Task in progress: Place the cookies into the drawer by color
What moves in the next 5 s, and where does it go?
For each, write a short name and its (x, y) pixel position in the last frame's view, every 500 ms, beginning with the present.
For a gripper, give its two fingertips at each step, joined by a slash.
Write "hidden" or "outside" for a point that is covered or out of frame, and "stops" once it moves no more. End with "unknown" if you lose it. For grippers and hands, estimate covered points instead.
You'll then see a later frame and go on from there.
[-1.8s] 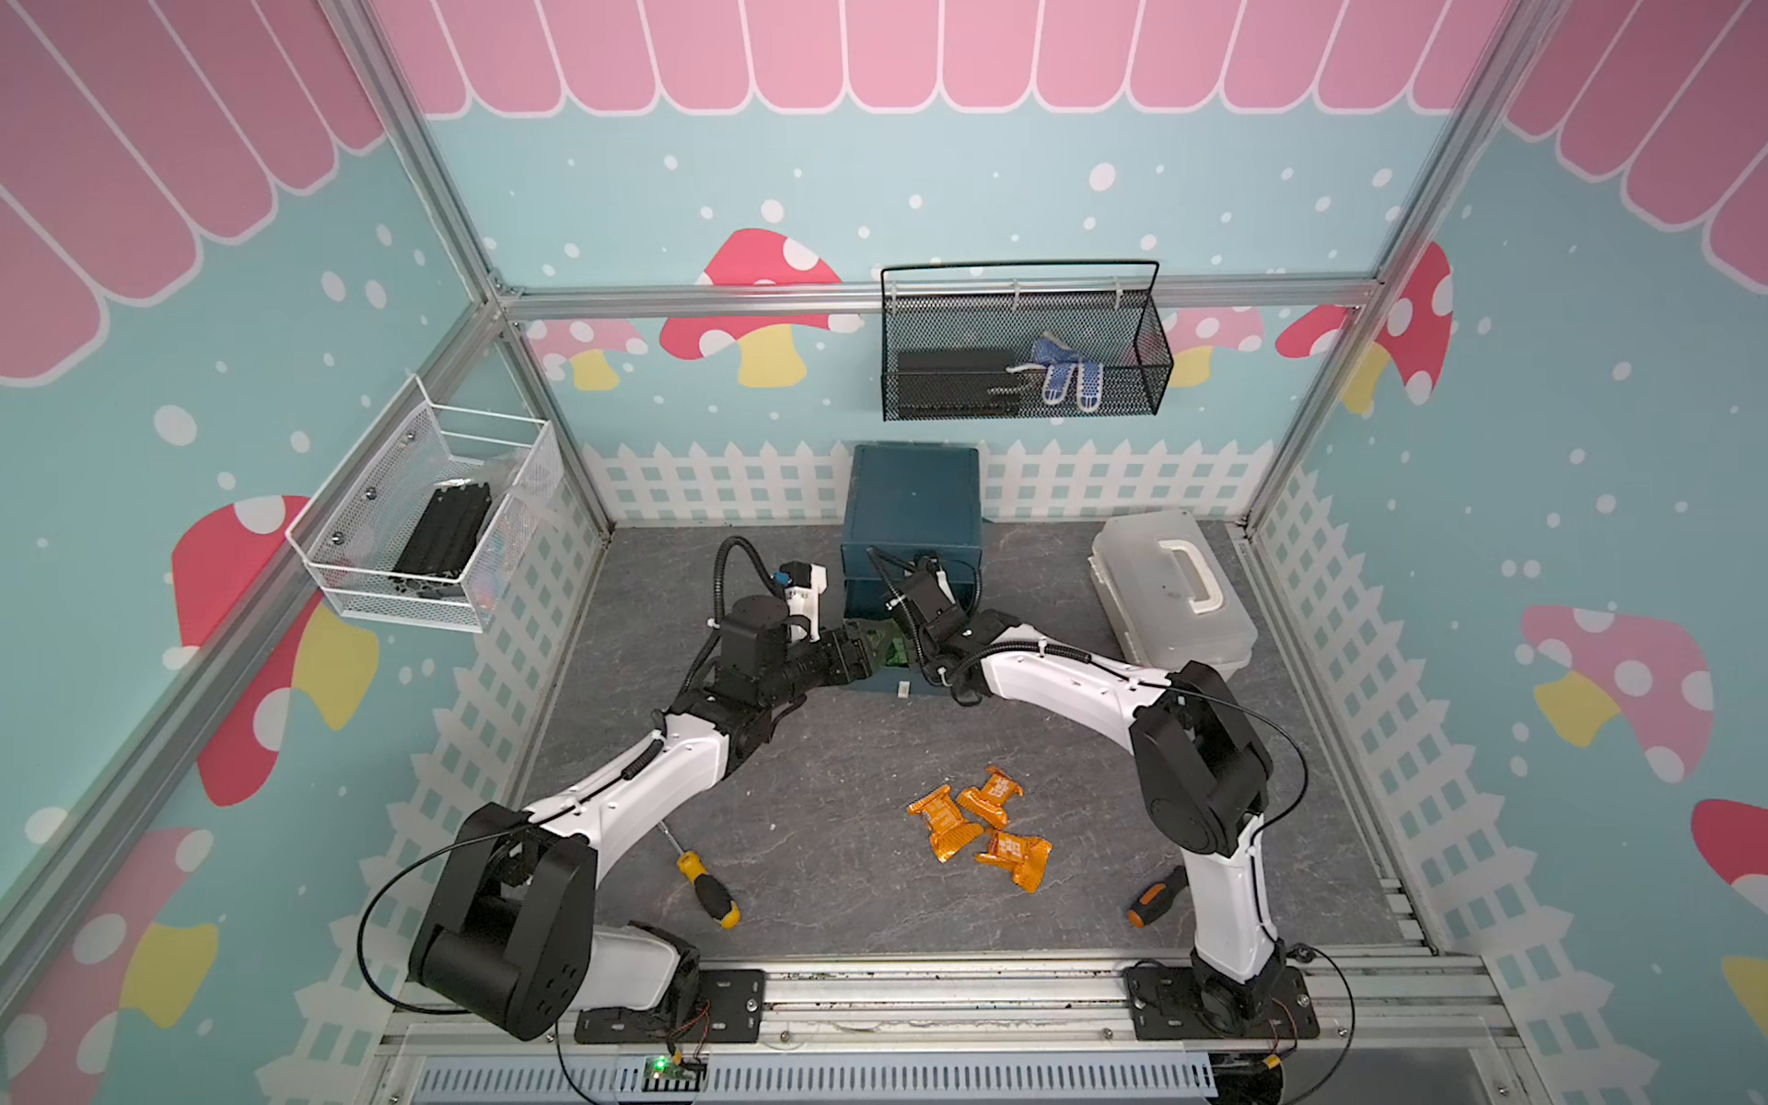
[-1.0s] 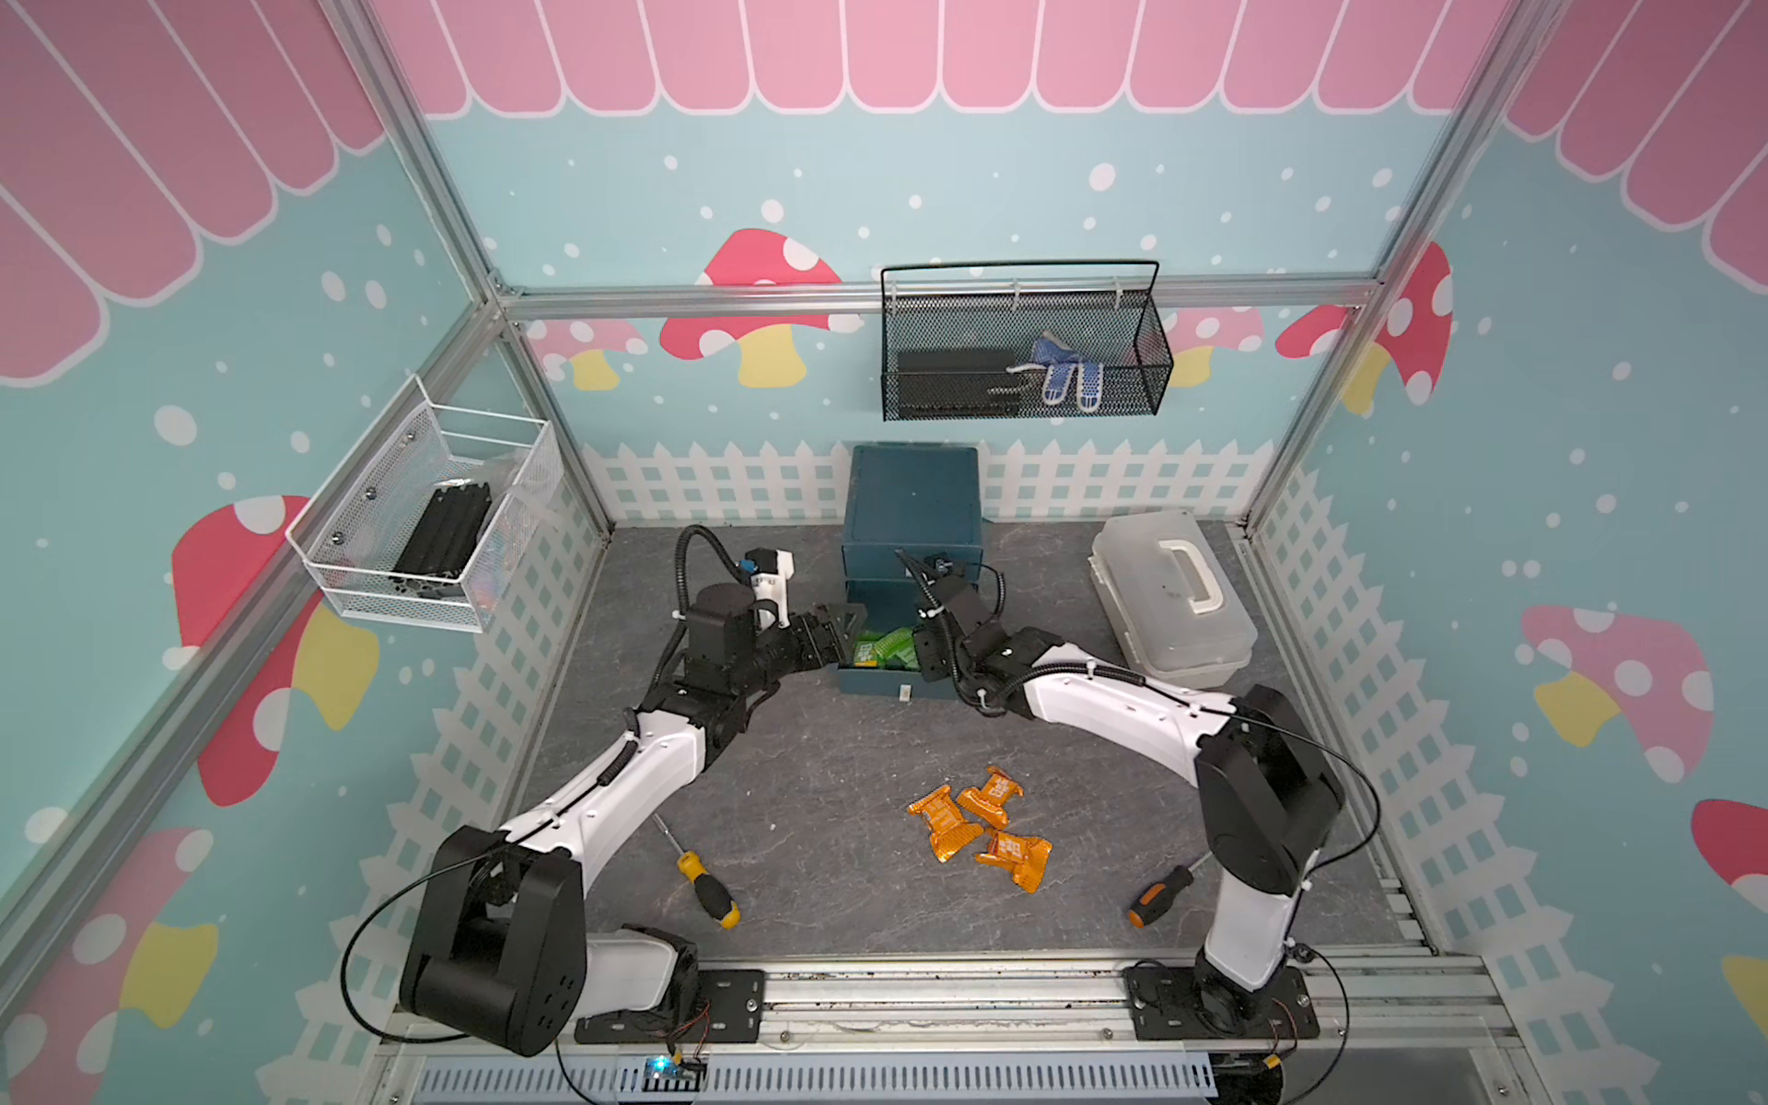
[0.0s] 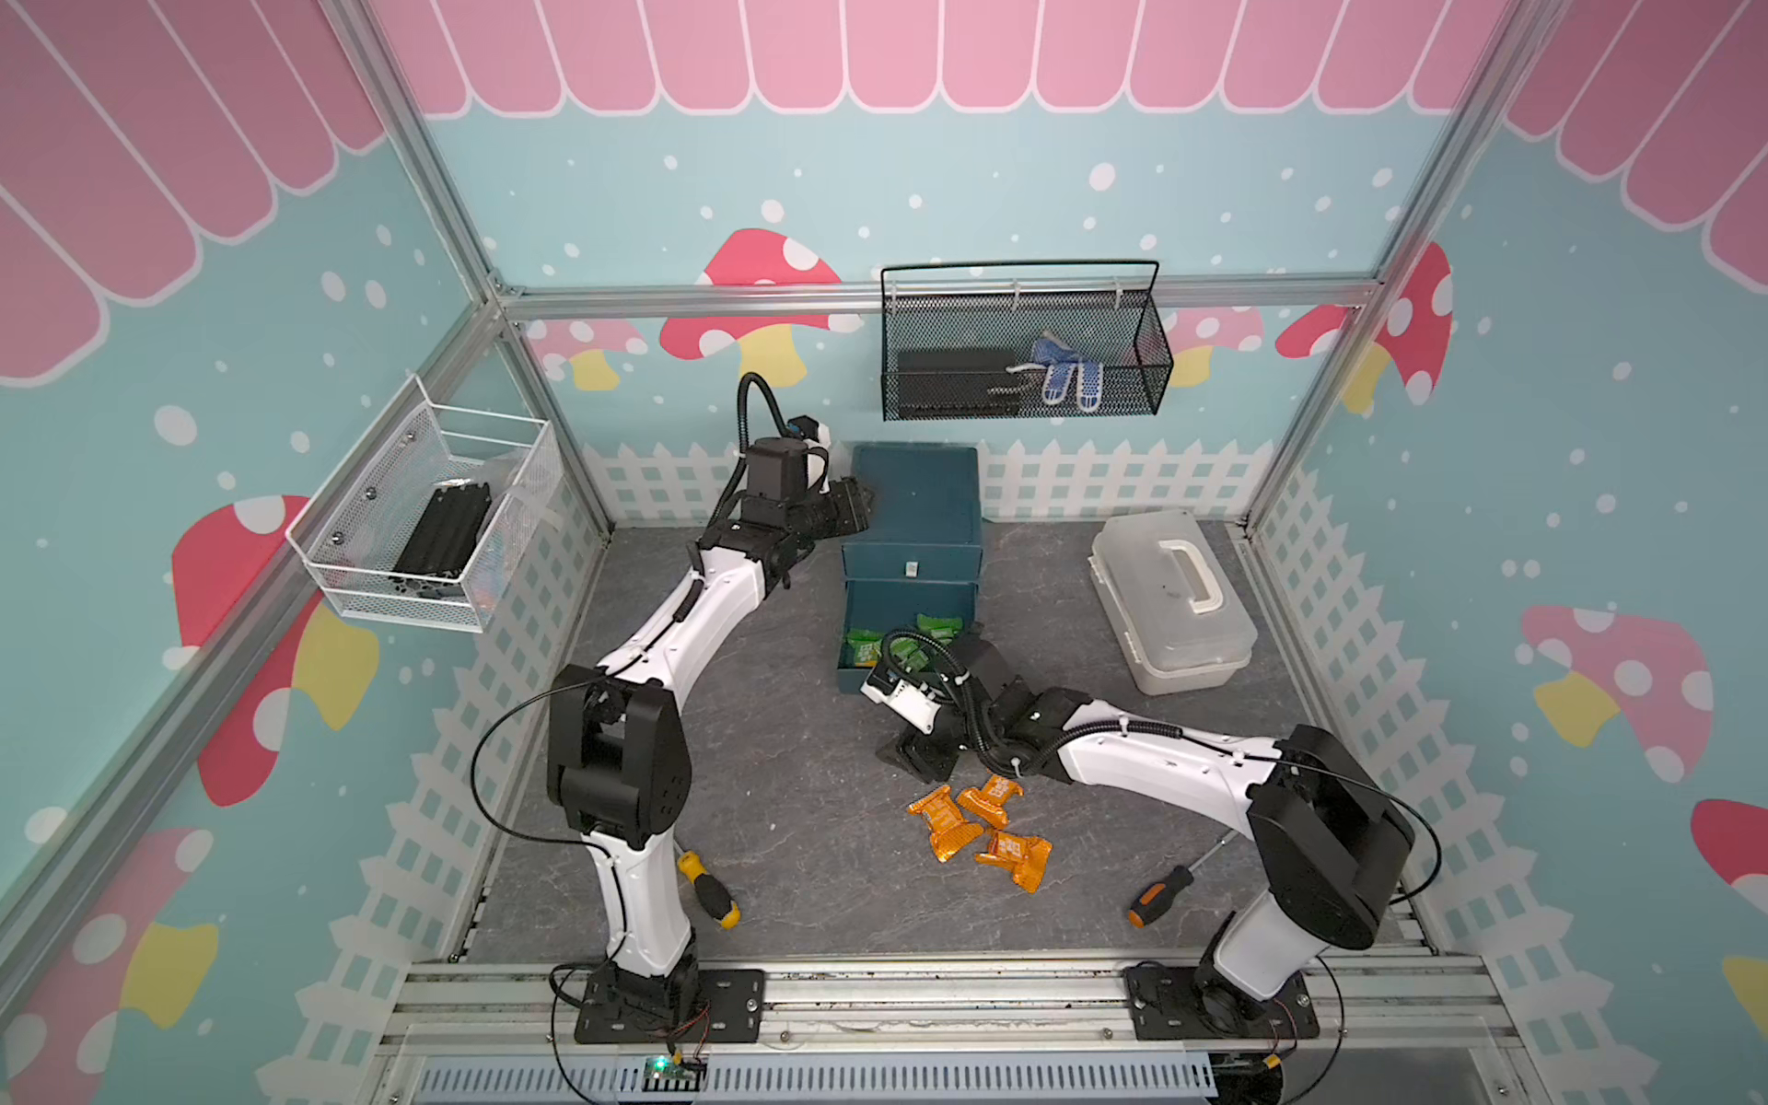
teal middle drawer: (906, 641) (906, 641) (906, 630) (909, 597) stops
left gripper: (870, 489)/(873, 517) (862, 506)/(865, 533) (862, 514)/(865, 539) (862, 517)/(865, 541) (862, 518)/(865, 543) (861, 534)/(865, 559) (857, 583)/(865, 607) (860, 631)/(873, 652) (882, 640)/(898, 659) (899, 631)/(916, 645) (905, 627)/(917, 635)
right gripper: (879, 749)/(903, 771) (884, 718)/(906, 738) (879, 696)/(901, 715) (881, 649)/(901, 666) (878, 642)/(897, 659) (890, 636)/(908, 655) (937, 591)/(951, 615) (967, 528)/(977, 555) stops

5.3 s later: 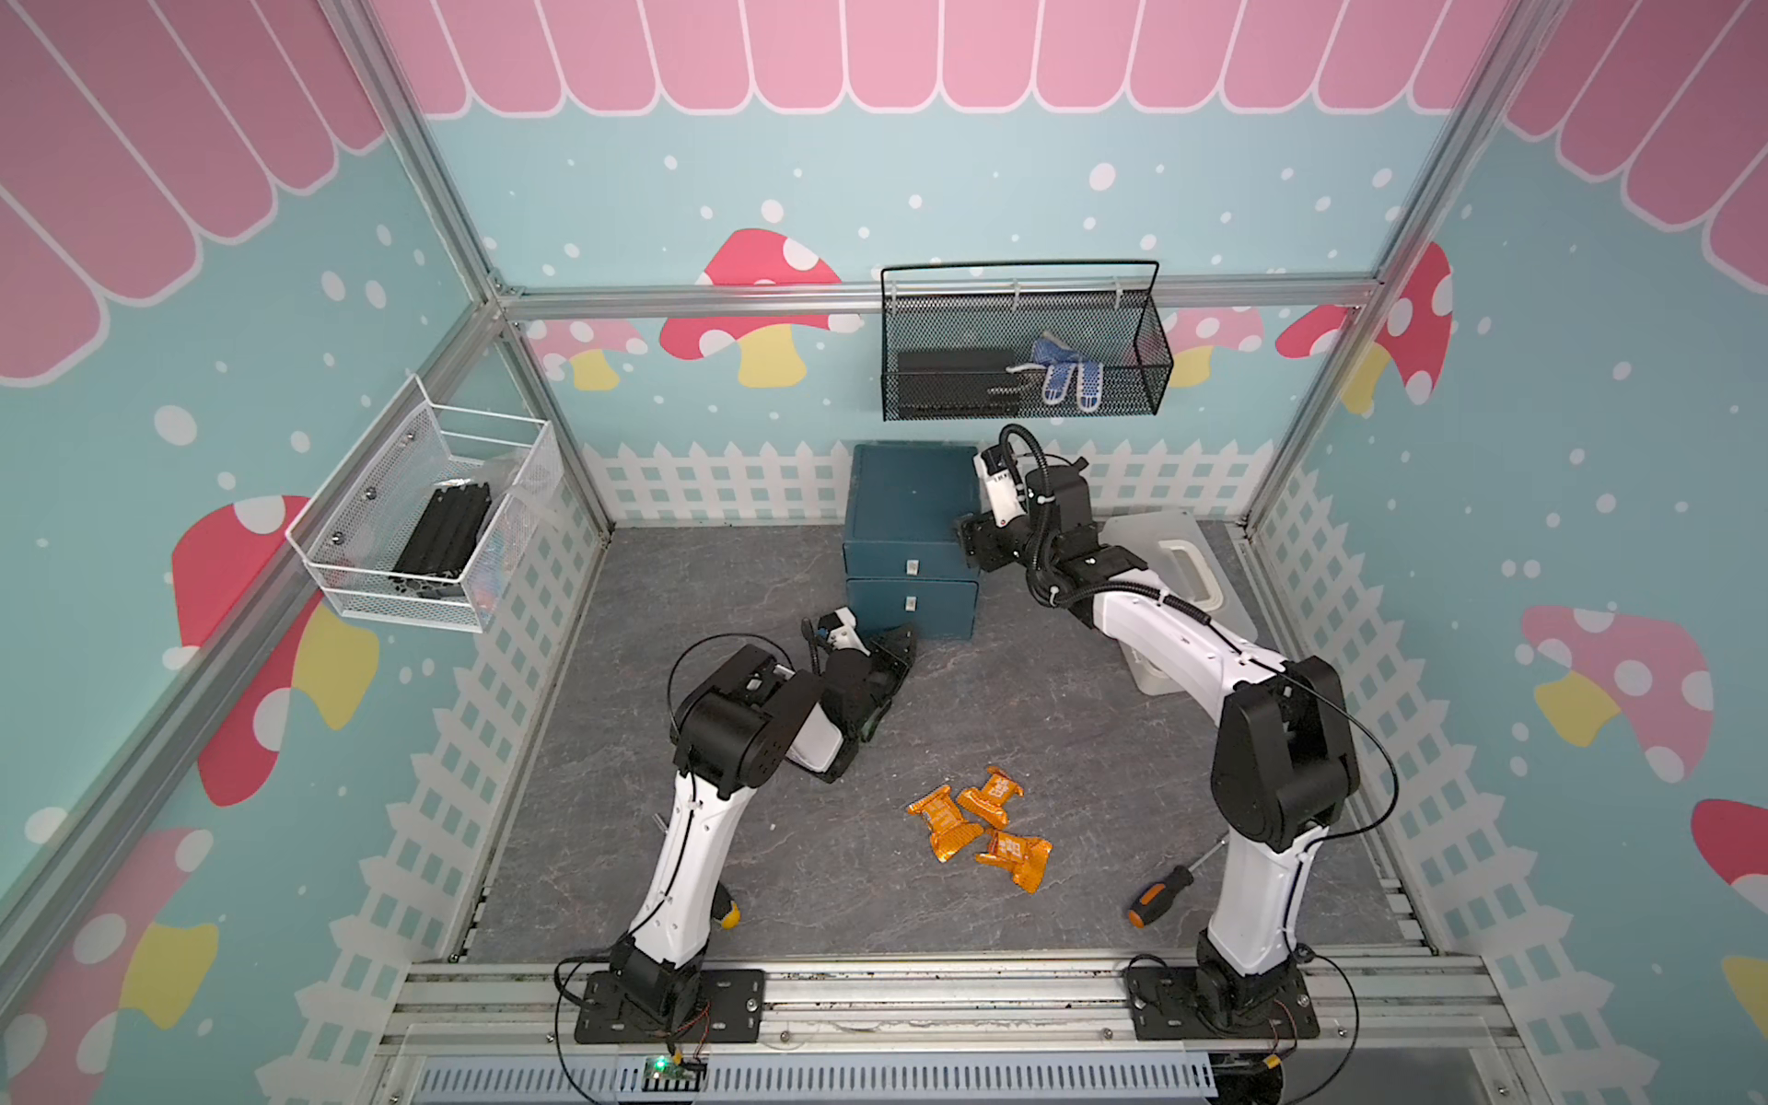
teal bottom drawer: (909, 611) (906, 630) (909, 657) (912, 671) stops
left gripper: (906, 630)/(914, 635) (898, 657)/(906, 663) (903, 702)/(912, 707) (909, 718)/(917, 724) (906, 721)/(914, 727) (903, 721)/(917, 735) (923, 738)/(931, 762) (969, 791)/(979, 808) (958, 830)/(985, 829) (938, 839)/(975, 843) (925, 830)/(966, 843)
right gripper: (959, 522)/(967, 550) (956, 525)/(964, 552) (956, 525)/(964, 552) (956, 525)/(964, 552) (956, 528)/(964, 555) (956, 533)/(964, 561) (994, 591)/(1003, 622) (1020, 669)/(1030, 704) (1029, 681)/(1043, 721) stops

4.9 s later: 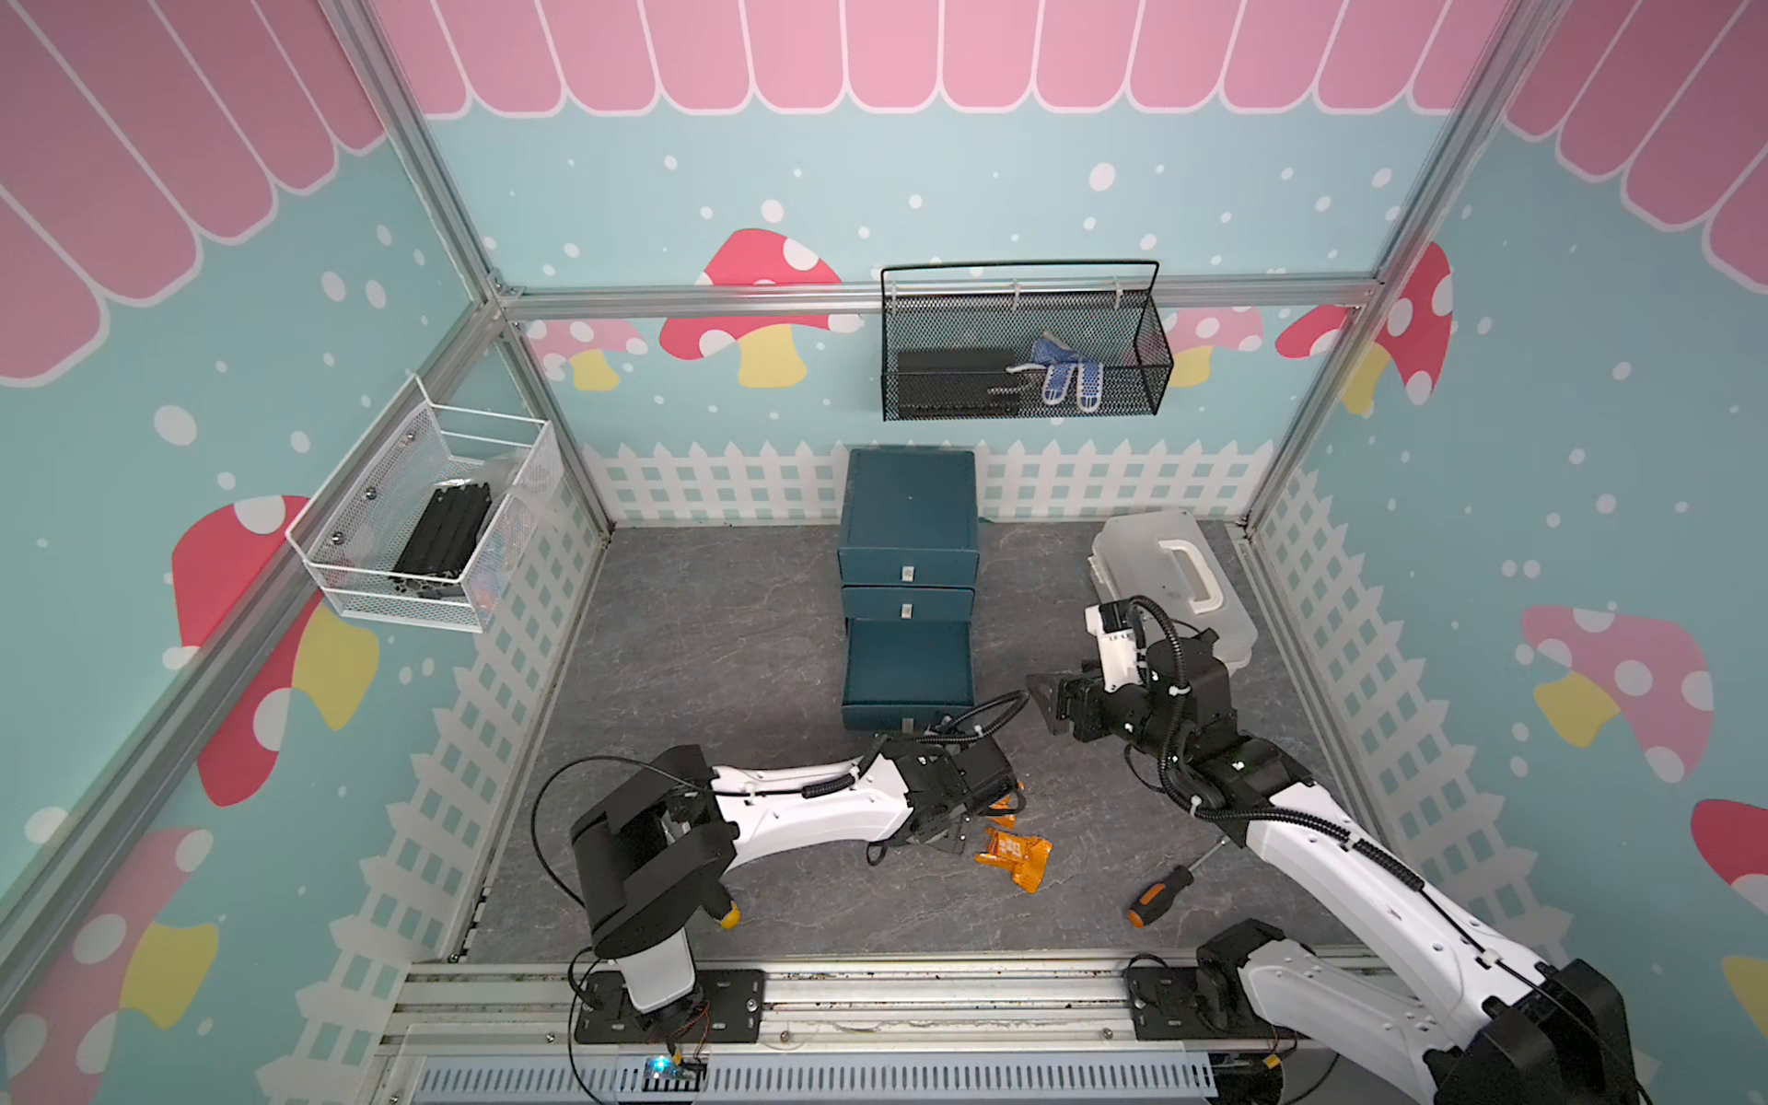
orange cookie packet: hidden (937, 818) (934, 818) (929, 814) (912, 773) (880, 688) (888, 672) (882, 683) (879, 688) hidden (876, 688)
left gripper: (925, 834)/(967, 845) (923, 815)/(961, 832) (923, 815)/(956, 829) (918, 809)/(949, 820) (901, 768)/(931, 778) (869, 685)/(897, 691) (877, 669)/(904, 675) (871, 678)/(901, 681) (867, 684)/(909, 687) (878, 680)/(909, 683) (876, 710)/(884, 740)
right gripper: (1030, 680)/(1044, 724) (1030, 680)/(1044, 724) (1030, 680)/(1044, 724) (1025, 681)/(1039, 725) (1009, 688)/(1023, 731) (984, 695)/(998, 734) (962, 694)/(978, 732) (963, 693)/(980, 732) (971, 707)/(989, 745) (980, 775)/(1002, 808) (968, 789)/(993, 821)

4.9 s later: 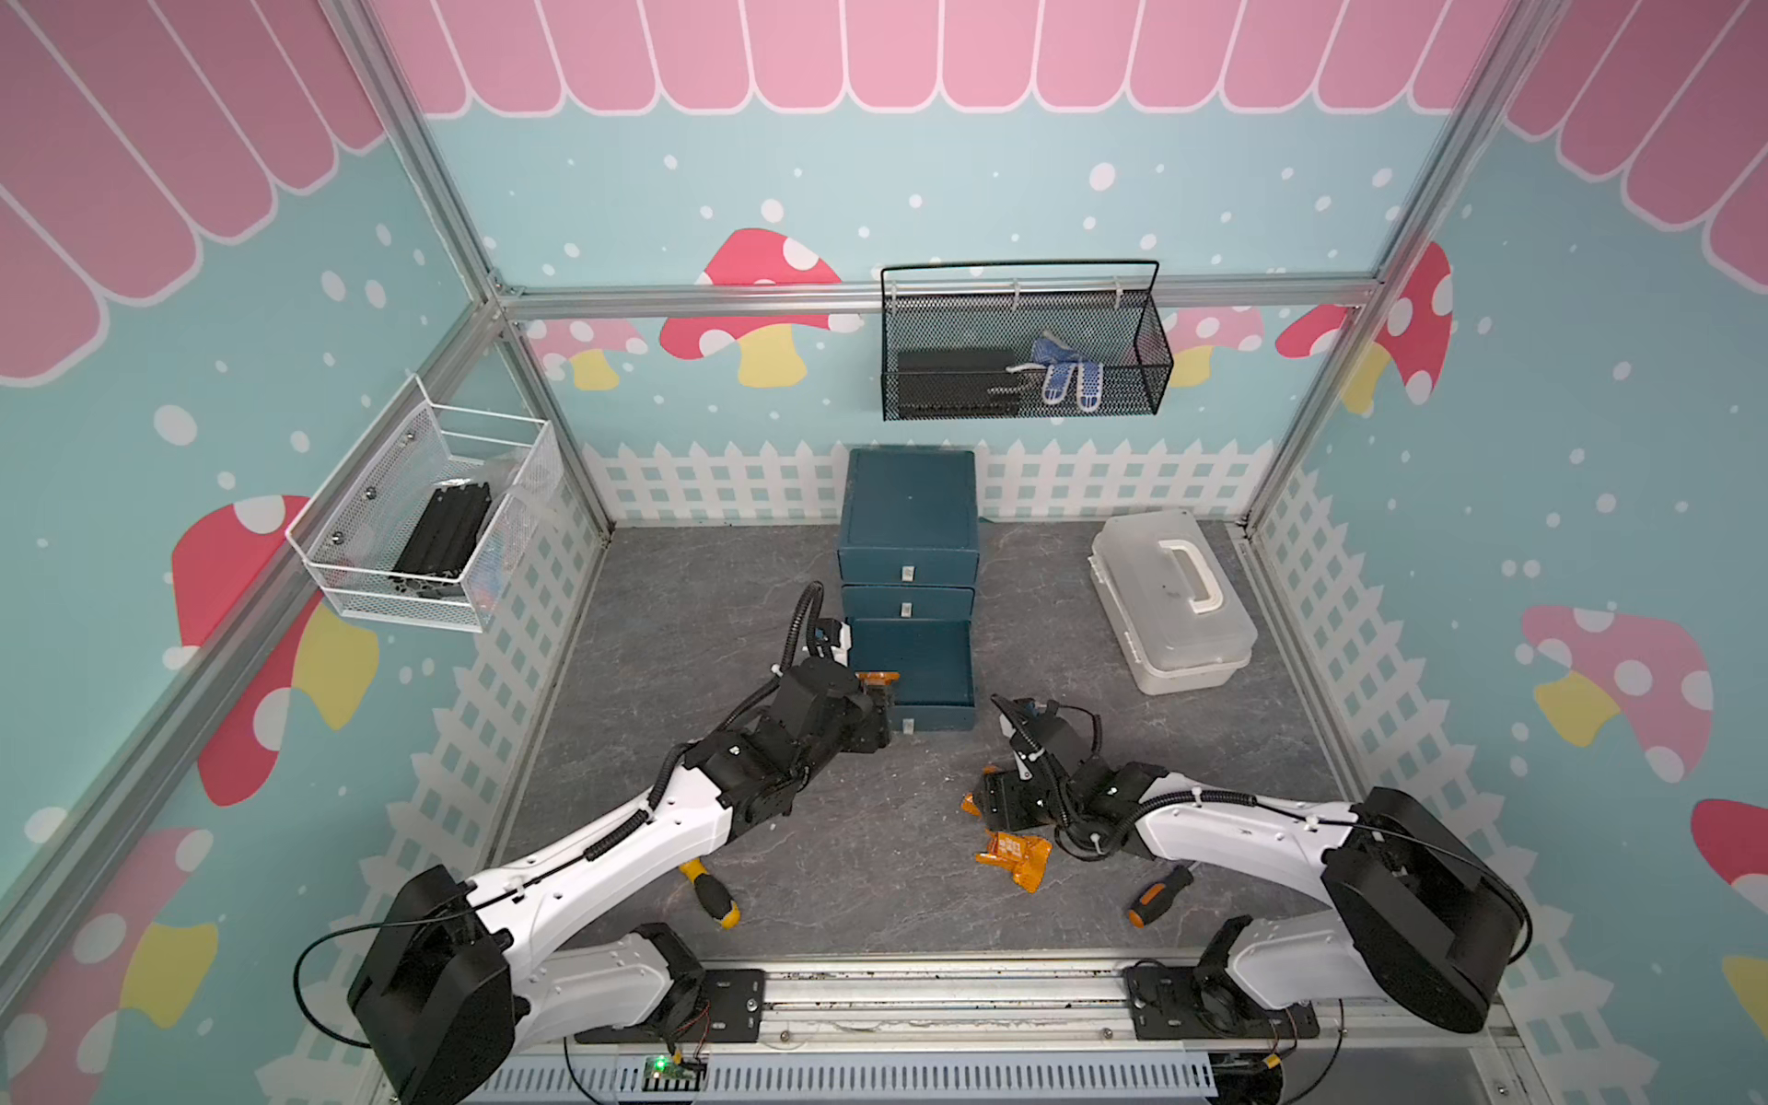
orange cookie packet: (992, 796) (977, 797) (968, 800) (967, 804) (969, 804) (948, 770) (921, 689) stops
left gripper: (876, 707)/(884, 738) (876, 720)/(884, 750) (874, 727)/(883, 757) (873, 727)/(881, 757) (868, 729)/(879, 759) (853, 732)/(862, 760) (863, 732)/(869, 760) (870, 729)/(876, 757) (870, 727)/(876, 754) (874, 719)/(880, 748) (899, 740)/(901, 771)
right gripper: (972, 790)/(997, 823) (949, 785)/(978, 814) (940, 786)/(971, 812) (945, 800)/(975, 817) (952, 804)/(978, 815) (936, 768)/(961, 781) (907, 688)/(932, 697) (903, 677)/(928, 685) (898, 677)/(931, 688) (904, 679)/(933, 696) (964, 748)/(990, 773)

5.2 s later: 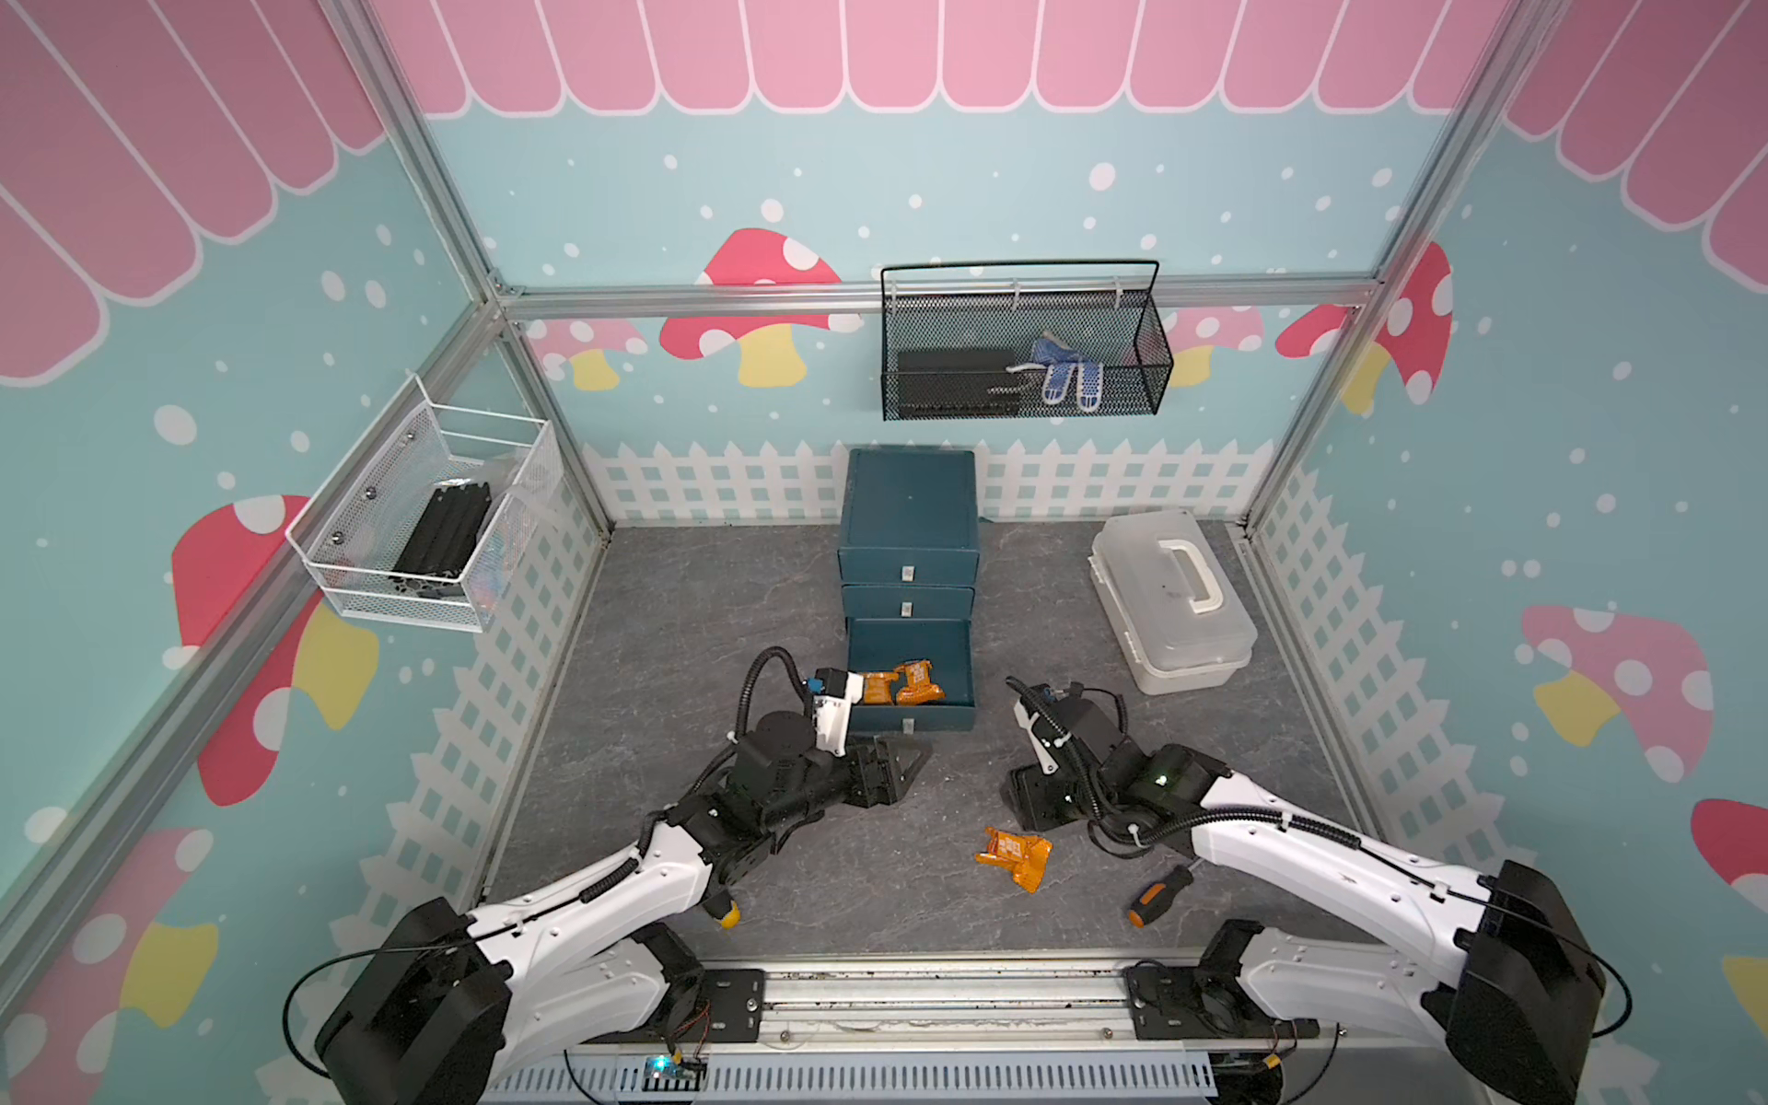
orange cookie packet: (1017, 856) (1017, 856) (1012, 851) (1008, 845) hidden (968, 828) (965, 825) (962, 820) (948, 816) (931, 820) (925, 823)
left gripper: (914, 757)/(914, 787) (912, 757)/(912, 787) (913, 758)/(913, 789) (914, 760)/(914, 790) (914, 760)/(914, 790) (910, 760)/(910, 791) (906, 762)/(906, 793) (906, 762)/(906, 793) (893, 758)/(894, 788) (869, 753)/(872, 782) (860, 756)/(862, 785)
right gripper: (1003, 793)/(1028, 823) (989, 846)/(1012, 881) (981, 867)/(1004, 903) (975, 871)/(999, 907) (963, 835)/(986, 867) (928, 804)/(955, 835) (942, 821)/(966, 852) (942, 847)/(966, 879) (921, 833)/(944, 864) (909, 827)/(934, 861) (907, 827)/(930, 855)

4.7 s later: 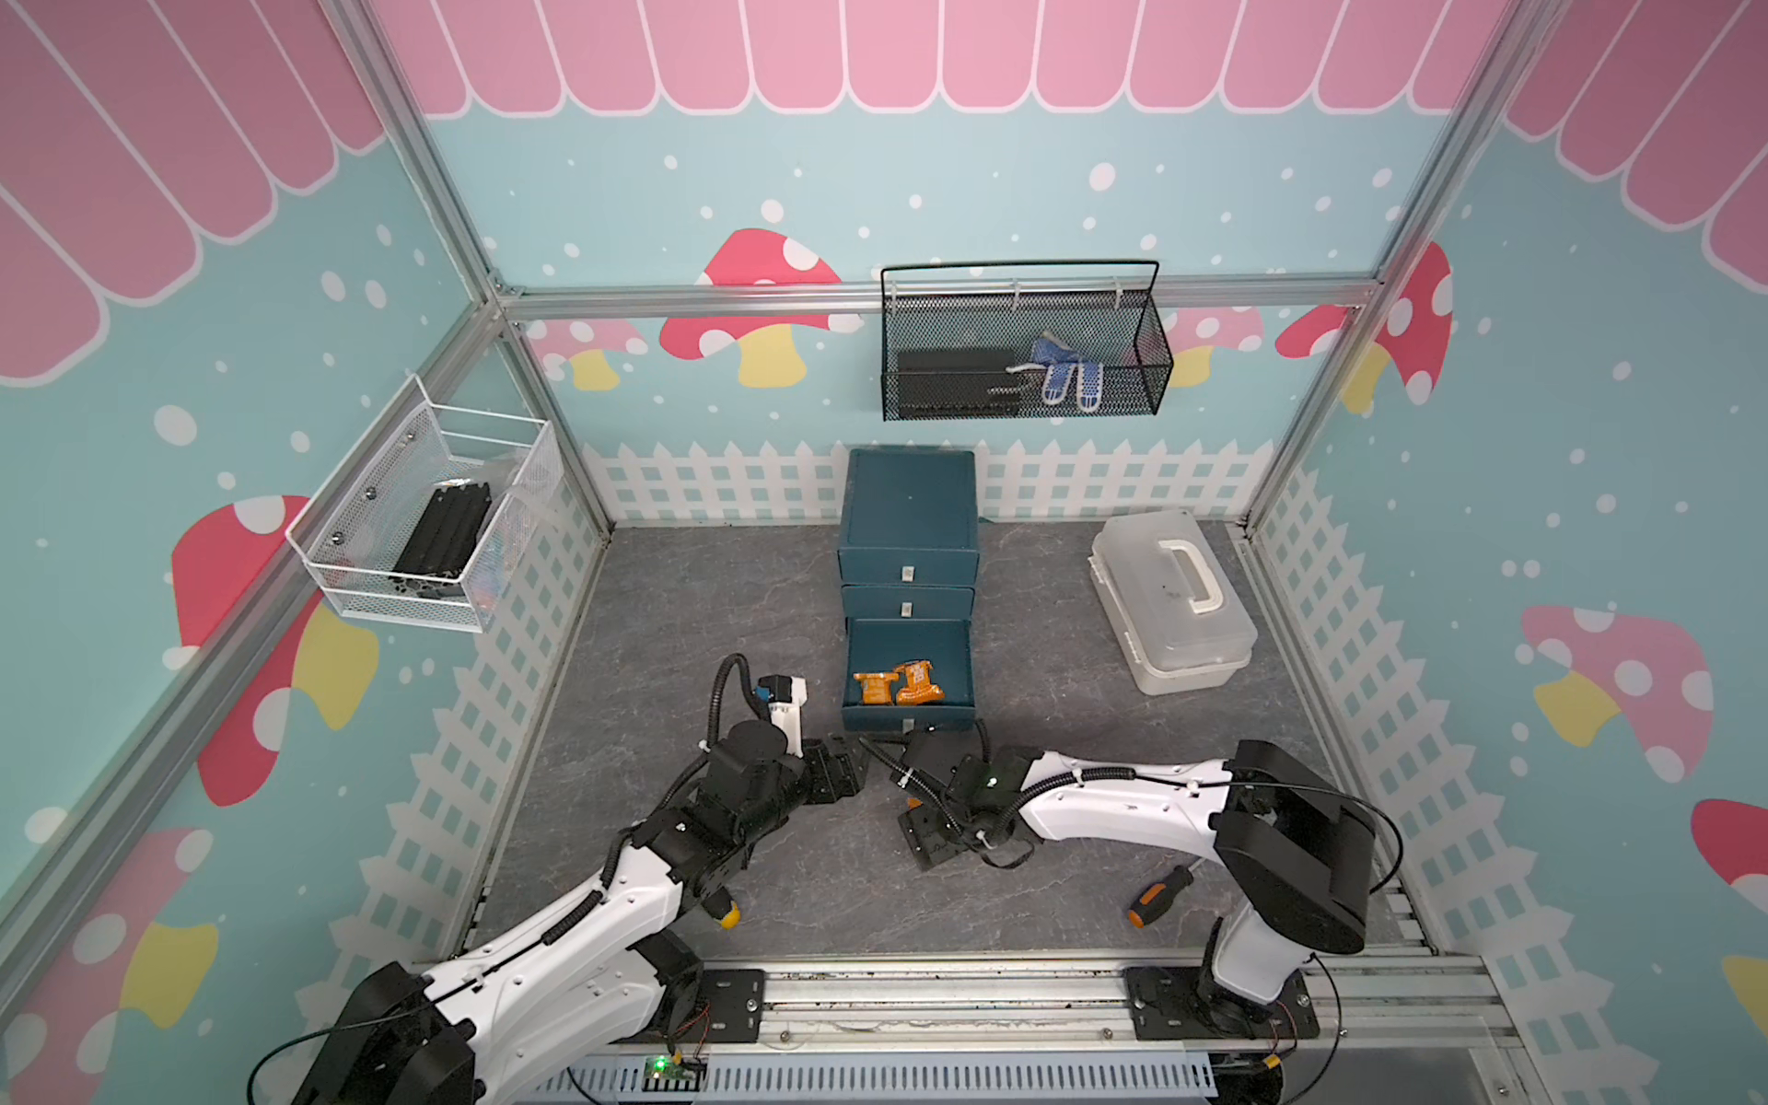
orange cookie packet: (925, 823) (925, 823) (925, 818) (920, 807) (938, 706) (936, 655) (924, 667) (927, 674) (931, 672) hidden hidden
left gripper: (865, 754)/(867, 782) (856, 757)/(859, 787) (862, 760)/(865, 790) (870, 754)/(873, 785) (890, 709)/(895, 740) (904, 675)/(909, 705) (907, 666)/(910, 695) (904, 669)/(907, 696) (902, 667)/(904, 696) (872, 599)/(877, 628) (858, 530)/(862, 558)
right gripper: (903, 829)/(928, 862) (909, 826)/(931, 851) (912, 820)/(934, 843) (909, 809)/(931, 832) (925, 714)/(949, 729) (925, 663)/(950, 673) (914, 669)/(939, 678) (914, 674)/(941, 682) (914, 674)/(944, 684) (906, 674)/(933, 693) (890, 725)/(914, 749)

